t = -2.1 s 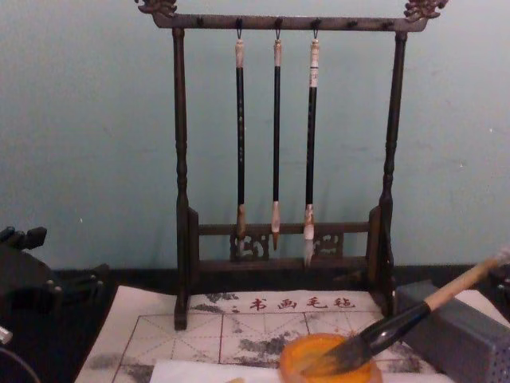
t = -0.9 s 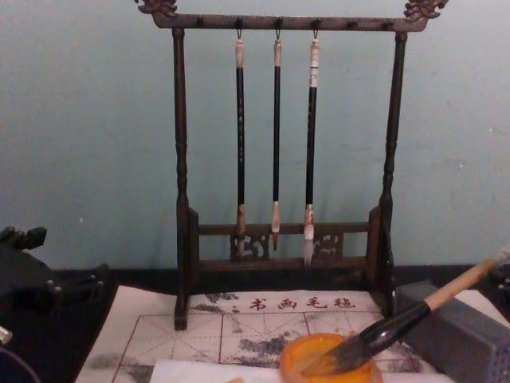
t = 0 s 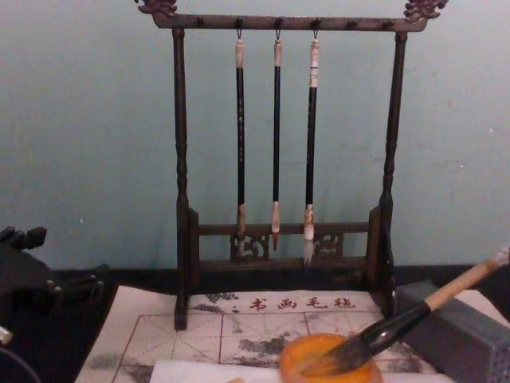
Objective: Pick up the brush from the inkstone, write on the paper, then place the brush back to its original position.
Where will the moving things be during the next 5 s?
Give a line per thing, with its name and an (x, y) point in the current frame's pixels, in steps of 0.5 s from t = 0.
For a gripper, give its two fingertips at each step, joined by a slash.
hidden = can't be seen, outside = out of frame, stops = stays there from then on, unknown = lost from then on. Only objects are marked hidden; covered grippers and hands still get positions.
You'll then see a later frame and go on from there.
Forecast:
right gripper: outside (505, 255)/(508, 289) (494, 249)/(508, 284) (482, 243)/(508, 280) (473, 239)/(508, 276) (473, 239)/(508, 276) (474, 240)/(508, 277) (475, 245)/(508, 280) (478, 250)/(505, 278) (481, 255)/(499, 275) (486, 253)/(498, 268)

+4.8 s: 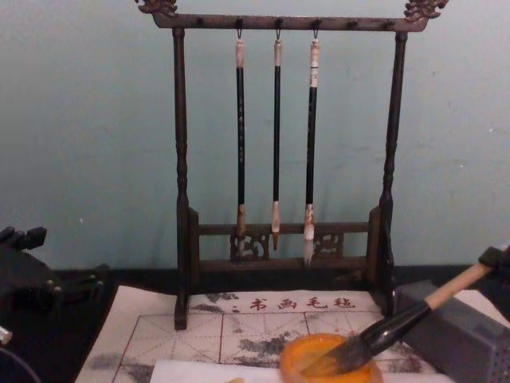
large calligraphy brush with wooden handle: (405, 318) (410, 306) (424, 283) (454, 269) (468, 283) (482, 297) (484, 316) (486, 336) (490, 356) (494, 375) (499, 381)
right gripper: (483, 258)/(496, 273) (490, 245)/(502, 260) (505, 227)/(508, 243) outside outside outside outside outside outside outside outside

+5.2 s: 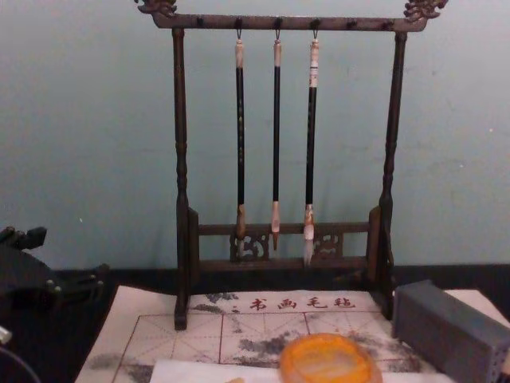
large calligraphy brush with wooden handle: (502, 381) hidden hidden hidden hidden (478, 288) (447, 285) (427, 291) (415, 297) (407, 307) (404, 315)
right gripper: outside outside outside outside outside outside outside outside (495, 233)/(506, 249) (486, 243)/(498, 260) (483, 253)/(496, 268)

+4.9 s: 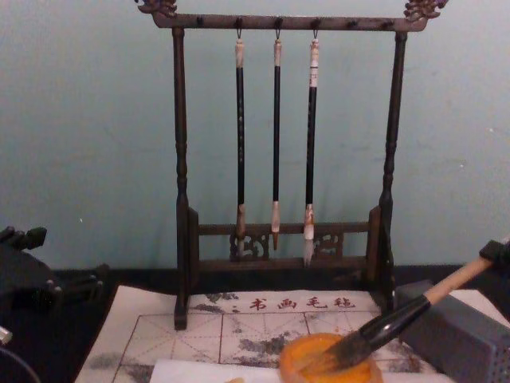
right gripper: (483, 251)/(496, 267) (482, 258)/(495, 273) (482, 262)/(495, 276) (482, 262)/(495, 276) (477, 254)/(505, 280) (474, 242)/(508, 278) (475, 239)/(508, 277) (488, 240)/(501, 277) (506, 243)/(486, 278) stops

